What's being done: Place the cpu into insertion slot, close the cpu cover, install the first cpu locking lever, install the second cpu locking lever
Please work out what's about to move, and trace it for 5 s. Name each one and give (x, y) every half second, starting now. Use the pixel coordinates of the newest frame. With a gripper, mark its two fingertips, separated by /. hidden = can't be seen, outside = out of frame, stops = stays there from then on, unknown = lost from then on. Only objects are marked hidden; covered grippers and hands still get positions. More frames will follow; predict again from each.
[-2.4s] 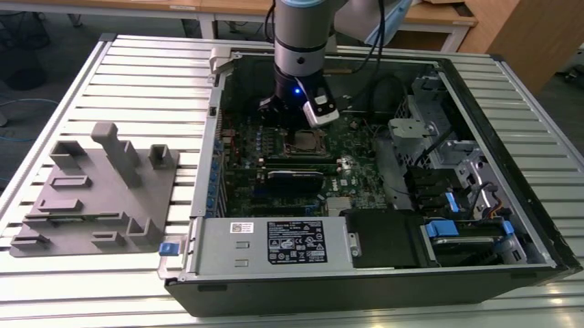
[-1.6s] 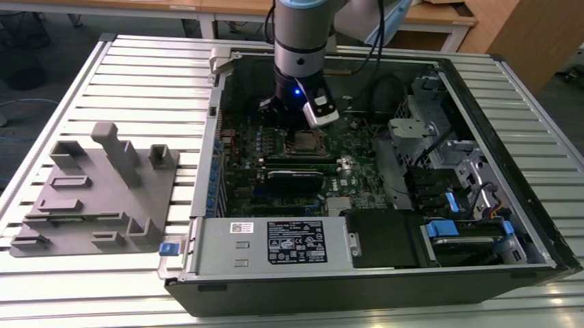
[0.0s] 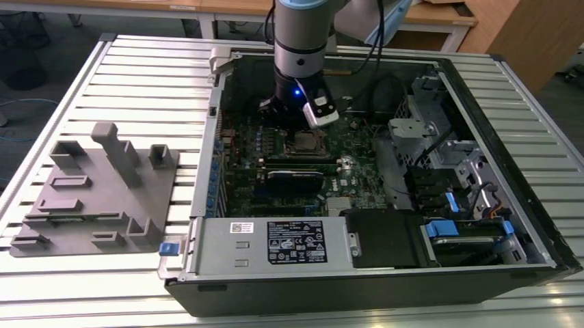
gripper: (292, 146)/(291, 146) (292, 144)/(292, 144) (292, 142)/(292, 142) (292, 142)/(292, 142) (295, 142)/(295, 142) (304, 142)/(303, 142) stops

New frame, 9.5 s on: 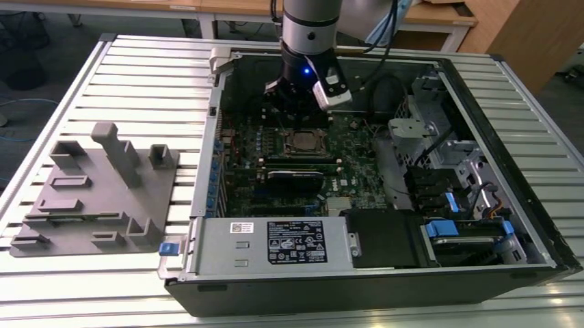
gripper: (298, 133)/(298, 133) (298, 133)/(298, 133) (295, 133)/(295, 133) (292, 134)/(292, 134) (291, 134)/(291, 134) (291, 134)/(291, 134) (291, 134)/(291, 134) (291, 134)/(291, 134) (291, 133)/(291, 132) (290, 132)/(290, 132) (286, 133)/(285, 133)

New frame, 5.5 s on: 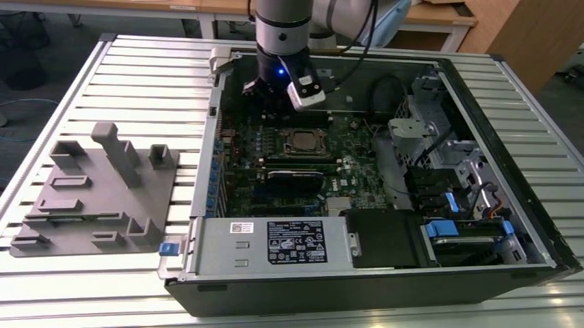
gripper: (280, 133)/(280, 133) (280, 129)/(280, 129) (277, 129)/(277, 129) (277, 127)/(276, 127) (277, 125)/(277, 125) (277, 125)/(276, 125) (274, 125)/(274, 125) (273, 125)/(273, 125) stops

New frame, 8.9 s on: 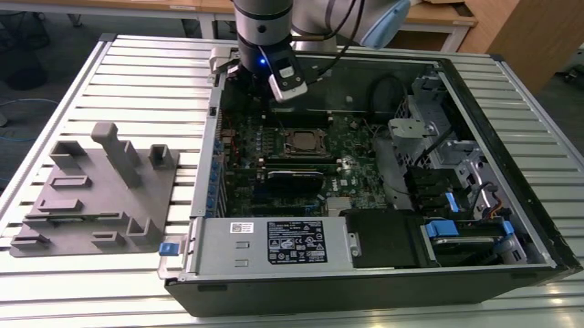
metal cpu locking lever: (278, 120) (282, 119) (285, 118) (289, 118) (299, 120) stops
gripper: (267, 115)/(267, 115) (272, 115)/(272, 115) (280, 115)/(280, 115) (287, 115)/(287, 115) (290, 115)/(289, 115) (290, 115)/(290, 115) (290, 115)/(290, 115) (292, 115)/(292, 115) (297, 115)/(297, 115) (300, 116)/(300, 116) (301, 119)/(301, 119)

